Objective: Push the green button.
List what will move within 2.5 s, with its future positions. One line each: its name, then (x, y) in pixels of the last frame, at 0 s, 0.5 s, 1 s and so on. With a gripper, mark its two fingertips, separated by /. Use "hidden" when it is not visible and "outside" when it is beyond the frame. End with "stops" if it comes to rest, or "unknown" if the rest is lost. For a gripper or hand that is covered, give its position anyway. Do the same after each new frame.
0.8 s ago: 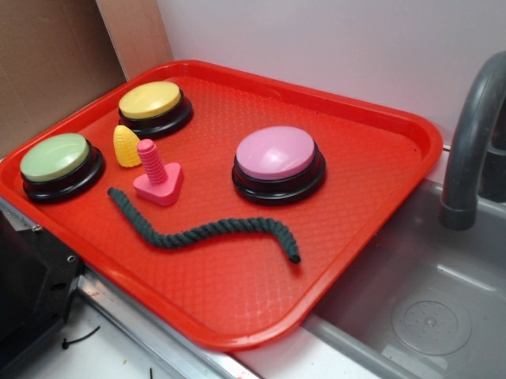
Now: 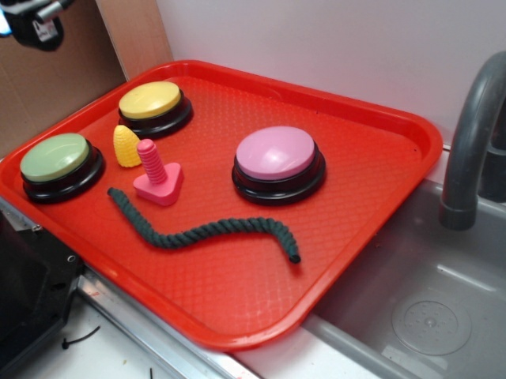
robot's right gripper: (16, 38)/(55, 49) (37, 99)/(70, 114) (48, 135)/(76, 153) (56, 137)/(83, 157) (30, 118)/(60, 136) (20, 99)/(53, 115)

